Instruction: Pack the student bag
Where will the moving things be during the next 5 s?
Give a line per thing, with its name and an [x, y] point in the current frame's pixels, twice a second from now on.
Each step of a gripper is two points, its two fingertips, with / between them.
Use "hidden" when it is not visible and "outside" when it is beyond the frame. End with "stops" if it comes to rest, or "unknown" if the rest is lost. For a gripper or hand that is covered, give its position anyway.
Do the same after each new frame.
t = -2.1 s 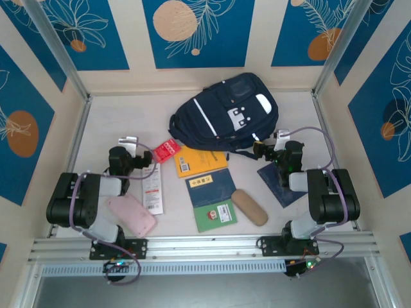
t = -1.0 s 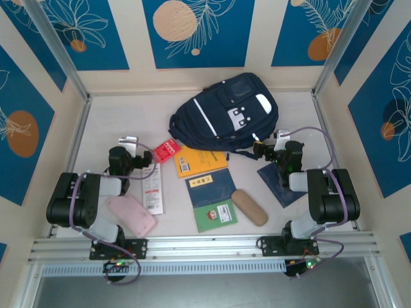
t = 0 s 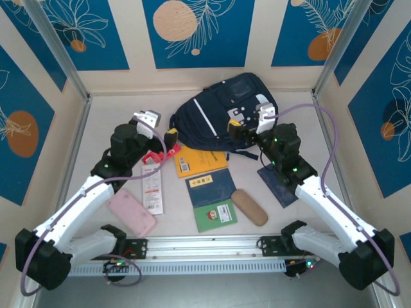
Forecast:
navy blue backpack: [226, 116] [226, 116] [226, 116] [226, 116] [226, 116] [226, 116] [225, 116] [224, 116] [221, 119] [213, 128] [214, 128]
robot's left gripper: [148, 119]/[172, 129] [149, 146]/[171, 141] [163, 153]/[183, 147] [160, 161]/[179, 157] [159, 168]/[178, 163] [159, 168]/[178, 165] [156, 174]/[176, 171] [153, 171]/[173, 169] [164, 165]/[179, 167] [185, 162]/[201, 166] [194, 157]/[210, 162]
robot's right gripper: [234, 119]/[258, 111] [246, 128]/[264, 132] [224, 135]/[243, 138] [223, 136]/[239, 137] [221, 136]/[229, 135] [214, 125]/[221, 125] [206, 131]/[206, 131] [216, 114]/[216, 114] [212, 110]/[212, 111] [201, 111]/[201, 111] [201, 112]/[201, 112]

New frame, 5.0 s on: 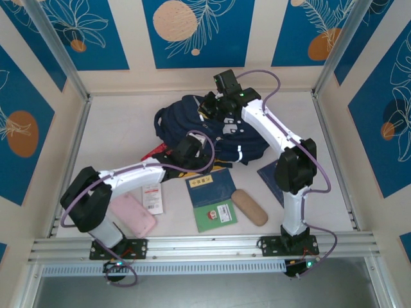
robot's left gripper: [194, 157]/[210, 162] [202, 156]/[205, 157] [204, 157]/[204, 157] [204, 163]/[204, 163] [207, 162]/[207, 162] [209, 164]/[209, 164] [206, 164]/[213, 166] [199, 167]/[210, 170] [198, 165]/[211, 169] [198, 160]/[213, 162] [203, 155]/[212, 156]
robot's right gripper: [201, 112]/[201, 112] [198, 113]/[198, 113] [200, 115]/[203, 117] [219, 119]/[231, 128] [233, 156]/[240, 175] [232, 158]/[232, 159] [236, 159]/[236, 159] [235, 158]/[235, 158] [231, 148]/[231, 148] [229, 145]/[229, 146] [228, 145]/[228, 146]

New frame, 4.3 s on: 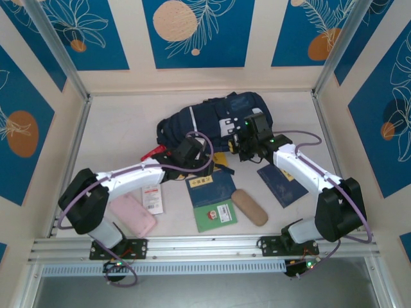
navy blue backpack: [216, 124] [216, 124] [215, 123] [215, 124] [217, 126] [218, 127] [220, 128] [224, 128] [227, 128] stops
robot's left gripper: [196, 164]/[210, 166] [203, 156]/[214, 157] [204, 152]/[208, 153] [205, 153]/[206, 153] [207, 162]/[207, 162] [204, 166]/[204, 166] [197, 166]/[197, 166] [197, 166]/[197, 166] [202, 164]/[202, 164] [203, 168]/[203, 168] [204, 171]/[204, 171]
robot's right gripper: [230, 145]/[230, 146] [229, 145]/[229, 145] [226, 145]/[226, 145] [228, 145]/[228, 146] [233, 151]/[233, 151] [236, 154]/[236, 154] [238, 155]/[238, 155] [247, 152]/[247, 152] [245, 145]/[251, 157] [224, 156]/[230, 171] [223, 162]/[223, 162]

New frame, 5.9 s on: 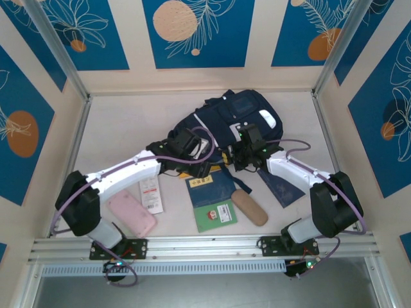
navy blue backpack: [228, 128] [228, 128] [228, 128] [228, 128] [229, 128] [229, 128] [231, 128] [233, 128] [235, 128] [226, 129] [218, 130]
robot's left gripper: [197, 167]/[207, 171] [200, 166]/[210, 170] [204, 165]/[205, 166] [205, 167]/[205, 167] [205, 165]/[210, 167] [204, 161]/[209, 163] [205, 161]/[205, 161] [199, 162]/[199, 162] [197, 162]/[197, 162] [209, 168]/[209, 168] [211, 172]/[211, 172]
robot's right gripper: [224, 156]/[224, 157] [224, 156]/[224, 157] [224, 156]/[225, 156] [226, 156]/[226, 156] [226, 155]/[226, 155] [226, 155]/[226, 155] [228, 155]/[228, 155] [238, 154]/[238, 155] [236, 149]/[236, 149] [233, 128]/[243, 141] [237, 146]/[245, 159]

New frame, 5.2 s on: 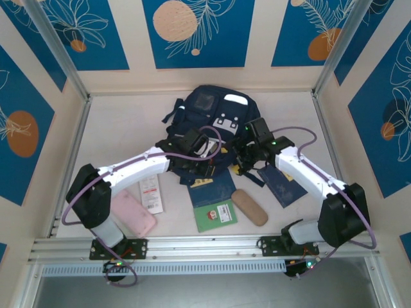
navy blue backpack: [215, 130] [215, 131] [216, 131] [217, 132] [219, 132] [221, 134] [223, 136] stops
robot's left gripper: [211, 172]/[211, 172] [211, 172]/[211, 172] [209, 174]/[209, 174] [200, 174]/[200, 174] [196, 172]/[196, 172] [204, 168]/[204, 168] [220, 175]/[220, 175] [223, 176]/[223, 176] [223, 177]/[223, 177] [219, 175]/[219, 175] [212, 173]/[212, 173]
robot's right gripper: [224, 152]/[232, 167] [218, 160]/[219, 162] [223, 161]/[224, 161] [229, 160]/[229, 161] [234, 158]/[234, 159] [238, 151]/[245, 163] [236, 154]/[242, 167] [229, 163]/[234, 175] [232, 170]/[232, 171] [236, 170]/[236, 170] [236, 167]/[236, 167]

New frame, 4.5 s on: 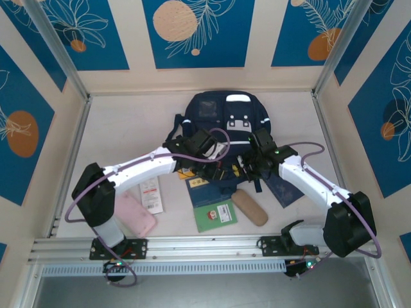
navy blue backpack: [225, 137] [224, 136] [222, 135] [221, 134] [220, 136] [220, 136] [220, 136] [221, 135] [223, 134] [218, 129] [205, 121]
robot's left gripper: [219, 175]/[219, 175] [213, 173]/[213, 173] [203, 170]/[203, 170] [214, 173]/[214, 173] [223, 175]/[223, 175] [224, 175]/[224, 175] [216, 176]/[216, 176] [204, 168]/[204, 168] [195, 159]/[195, 159] [187, 150]/[193, 149] [172, 137]/[184, 135]
robot's right gripper: [236, 170]/[236, 170] [236, 167]/[236, 167] [244, 163]/[244, 163] [246, 148]/[258, 161] [242, 158]/[248, 170] [235, 165]/[237, 170] [238, 169]/[239, 169] [240, 167]/[240, 168] [240, 166]/[240, 166] [240, 165]/[240, 165] [232, 143]/[232, 143]

